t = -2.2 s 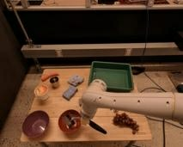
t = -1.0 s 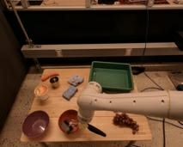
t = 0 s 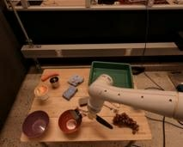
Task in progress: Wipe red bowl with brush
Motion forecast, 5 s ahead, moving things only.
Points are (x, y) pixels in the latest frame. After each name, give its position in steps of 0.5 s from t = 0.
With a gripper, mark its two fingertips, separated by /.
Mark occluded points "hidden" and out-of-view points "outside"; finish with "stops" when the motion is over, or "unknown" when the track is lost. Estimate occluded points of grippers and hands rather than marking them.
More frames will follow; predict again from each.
brush with black handle: (91, 119) (84, 119) (81, 122) (85, 126) (88, 124) (86, 120) (83, 120) (81, 123) (84, 126) (88, 125) (90, 118)
robot's right gripper: (92, 114)/(92, 115) (86, 112)/(85, 113) (81, 118)/(81, 119) (84, 121)/(84, 122) (90, 119)/(89, 120) (88, 114)/(88, 116) (82, 114)/(82, 115) (80, 117)/(80, 119) (83, 122)/(83, 123) (89, 121)/(89, 122) (90, 114)/(89, 115)

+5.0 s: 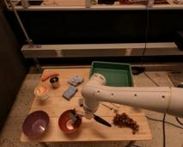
brush with black handle: (90, 118) (84, 117) (79, 123) (85, 123) (90, 124) (85, 120) (81, 121) (84, 125) (89, 122) (85, 117) (80, 119)
robot's right gripper: (90, 114)/(89, 115) (84, 112)/(84, 114) (79, 117)/(79, 119) (85, 121)/(85, 122) (90, 118)/(90, 119) (86, 113)/(86, 114) (80, 117)/(80, 118) (85, 120)/(84, 121) (90, 118)/(89, 119) (86, 112)/(86, 113) (79, 115)/(79, 116)

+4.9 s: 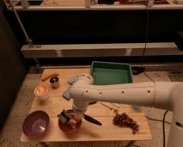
brush with black handle: (79, 118) (81, 125) (89, 126) (88, 122) (82, 116) (80, 123) (86, 126) (90, 122) (88, 118) (82, 120) (81, 123)
robot's right gripper: (80, 114)/(80, 115) (81, 120)/(81, 121) (89, 121)/(89, 123) (91, 114)/(91, 115) (83, 112)/(83, 114) (79, 118)/(79, 120) (87, 122)/(87, 123) (91, 118)/(91, 119) (87, 113)/(87, 114) (81, 115)/(81, 117) (84, 121)/(84, 122)

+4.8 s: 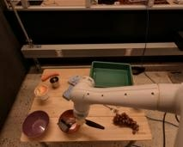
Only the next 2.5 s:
brush with black handle: (81, 124) (82, 121) (82, 118) (83, 115) (79, 123) (85, 126)
robot's right gripper: (81, 119)/(81, 121) (90, 120)/(90, 121) (93, 113)/(93, 114) (84, 112)/(83, 113) (78, 117)/(77, 118) (86, 121)/(86, 123)

